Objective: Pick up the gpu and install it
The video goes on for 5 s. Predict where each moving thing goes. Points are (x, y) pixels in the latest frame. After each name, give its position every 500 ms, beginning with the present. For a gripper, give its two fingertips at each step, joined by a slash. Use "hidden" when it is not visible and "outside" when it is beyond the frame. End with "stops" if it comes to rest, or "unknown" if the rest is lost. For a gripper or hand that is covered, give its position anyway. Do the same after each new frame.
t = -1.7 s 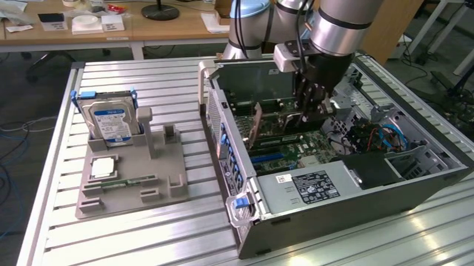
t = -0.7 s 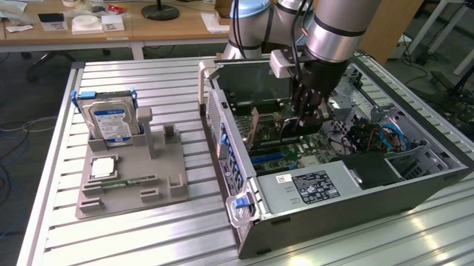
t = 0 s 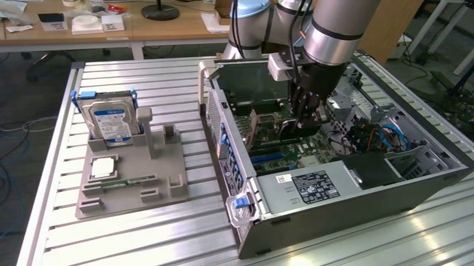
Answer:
black graphics card: (284, 129) (283, 130) (282, 132) (281, 134) (279, 136) (277, 138) (276, 139) stops
robot gripper: (301, 126)/(299, 123) (300, 128)/(298, 124) (298, 130)/(297, 126) (296, 132)/(295, 128) (294, 134)/(293, 131) (292, 136)/(291, 133) (290, 137)/(289, 134) stops

